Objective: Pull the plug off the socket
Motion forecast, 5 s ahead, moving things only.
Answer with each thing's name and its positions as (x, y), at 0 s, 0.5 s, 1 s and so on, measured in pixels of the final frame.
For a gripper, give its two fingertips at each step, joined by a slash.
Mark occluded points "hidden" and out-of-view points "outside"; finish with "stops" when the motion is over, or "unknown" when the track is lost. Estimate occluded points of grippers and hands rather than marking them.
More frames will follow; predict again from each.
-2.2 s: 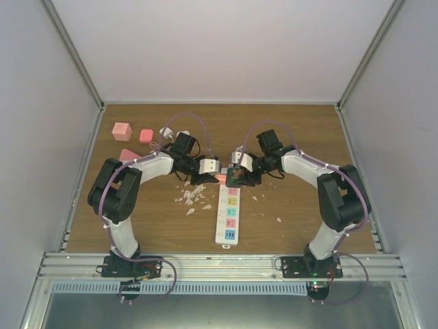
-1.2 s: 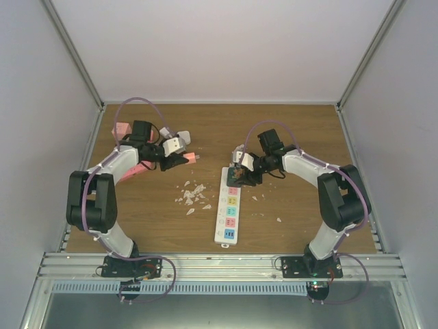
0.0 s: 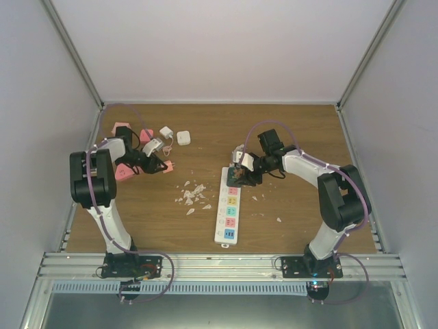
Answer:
dark green cube adapter: (234, 178) (234, 178) (234, 178) (234, 178) (234, 178) (234, 178) (233, 178) (232, 178) (233, 178) (231, 174) (234, 164)
robot's left gripper: (163, 164)/(167, 168) (159, 156)/(166, 162) (181, 158)/(185, 170) (211, 193)/(209, 208) (225, 207)/(221, 223) (228, 209)/(225, 224) (229, 209)/(226, 222) (230, 209)/(228, 220) (232, 211)/(229, 220) (232, 211)/(229, 220) (233, 191)/(231, 208)

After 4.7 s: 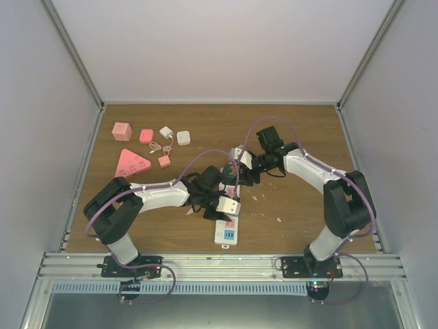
dark green cube adapter: (230, 173) (237, 155) (239, 142) (237, 140) (234, 143) (217, 148) (191, 158) (180, 166) (178, 167) (171, 171) (164, 177)
robot's left gripper: (232, 210)/(229, 220) (230, 167)/(229, 188) (216, 134)/(225, 158) (227, 134)/(236, 158) (231, 135)/(237, 150) (213, 138)/(220, 153) (182, 154)/(191, 165) (174, 163)/(183, 172) (171, 165)/(180, 174) (166, 167)/(175, 177) (156, 175)/(165, 184)
robot's right gripper: (231, 182)/(232, 169) (241, 163)/(243, 150) (240, 146)/(243, 137) (237, 145)/(240, 141) (234, 145)/(237, 141) (237, 150)/(239, 139) (242, 177)/(240, 155) (246, 198)/(231, 177) (241, 204)/(220, 191) (239, 208)/(215, 202) (238, 209)/(217, 203)

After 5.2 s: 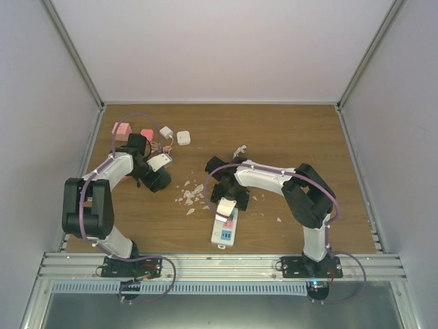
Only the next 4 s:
white power strip: (228, 207) (229, 203) (241, 183) (266, 155) (295, 147) (302, 145) stops
robot's left gripper: (153, 174)/(165, 187) (150, 156)/(165, 173) (152, 149)/(167, 166) (153, 147)/(168, 164) (155, 147)/(169, 164) (157, 142)/(172, 159) (161, 122)/(177, 136) (161, 133)/(178, 143) (156, 151)/(175, 161)
robot's right gripper: (238, 209)/(217, 204) (234, 211)/(217, 199) (244, 190)/(237, 174) (263, 162)/(268, 147) (290, 152)/(301, 141) (297, 153)/(312, 141) (292, 132)/(307, 119) (283, 132)/(297, 118) (275, 164)/(288, 152)

